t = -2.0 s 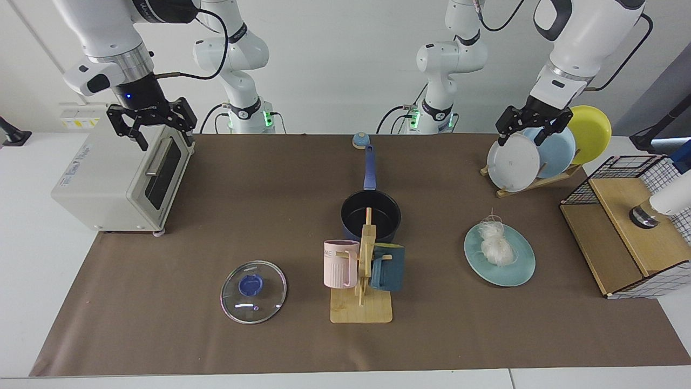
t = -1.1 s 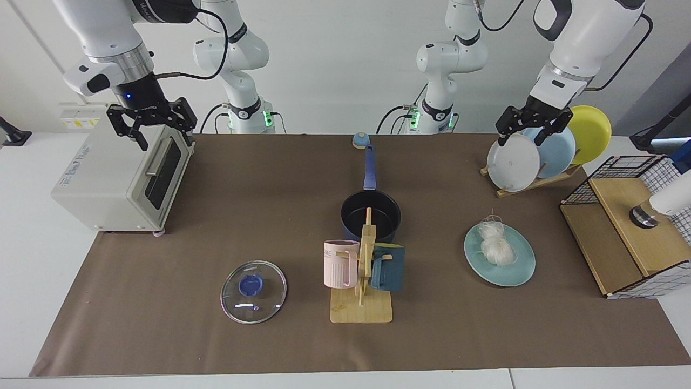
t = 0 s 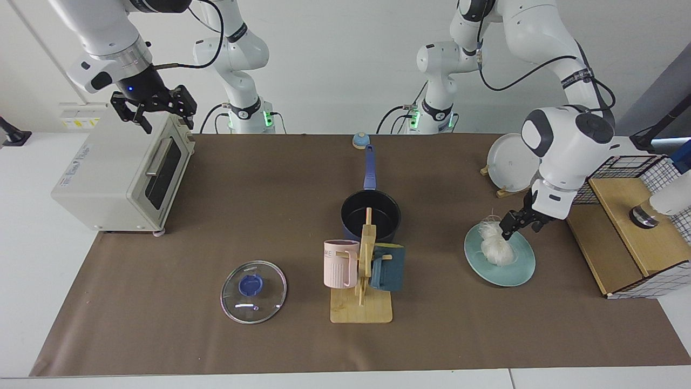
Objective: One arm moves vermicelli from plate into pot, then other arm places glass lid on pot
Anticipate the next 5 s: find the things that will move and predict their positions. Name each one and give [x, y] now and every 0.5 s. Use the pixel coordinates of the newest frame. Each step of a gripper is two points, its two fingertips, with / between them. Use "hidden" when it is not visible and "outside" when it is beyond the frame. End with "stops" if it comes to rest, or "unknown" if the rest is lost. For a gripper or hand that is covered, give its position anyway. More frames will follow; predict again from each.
white vermicelli bundle: [496, 244] [496, 244] [497, 247] [498, 247] [511, 218] [416, 182] [383, 193] [370, 211] [368, 220] stops
glass lid with blue knob: [254, 292] [254, 292] [254, 292] [254, 292] [254, 292] [254, 292] [254, 292] [253, 291] [248, 282] [242, 250] [241, 236]
robot's left gripper: [506, 237]/[533, 230] [490, 250]/[515, 242] [480, 252]/[503, 245] [488, 251]/[500, 247] [494, 214]/[507, 211] [405, 178]/[418, 176] [369, 191]/[382, 191] [359, 208]/[371, 208] [361, 218]/[372, 218] [357, 215]/[384, 213] [418, 192]/[450, 190]
robot's right gripper: [153, 132]/[191, 128] [153, 130]/[192, 126] [166, 168]/[206, 163] [192, 227]/[230, 221] [221, 274]/[258, 266] [230, 295]/[265, 288] [232, 297]/[266, 290] [245, 297]/[264, 293] [242, 293]/[258, 290] [233, 258]/[250, 255] [240, 223]/[255, 220]

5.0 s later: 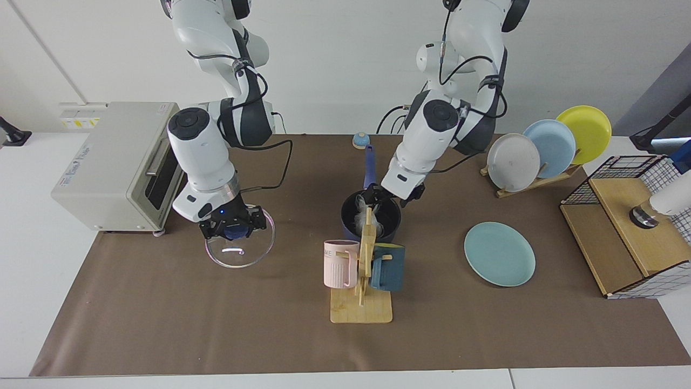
glass lid with blue knob: [240, 237] [283, 205] [314, 196] [357, 197] [373, 201] [372, 209] [372, 213] stops
robot's left gripper: [416, 193]/[448, 191] [496, 165]/[530, 164] [509, 165]/[542, 164] stops
robot's right gripper: [239, 223]/[254, 221] [284, 206]/[299, 205] [327, 194]/[342, 195] [363, 193]/[377, 194] [365, 206]/[379, 207] [364, 213]/[378, 214] stops

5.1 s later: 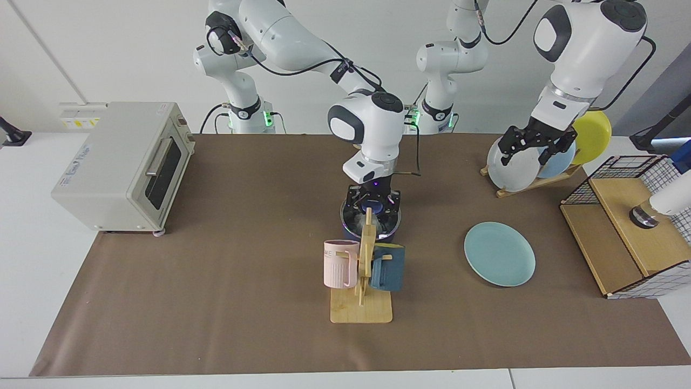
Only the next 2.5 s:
robot's right gripper: [361, 217]/[381, 219] [355, 205]/[387, 210] [333, 183]/[369, 185] [231, 194]/[271, 193] [153, 174]/[194, 174] [129, 134]/[170, 135]

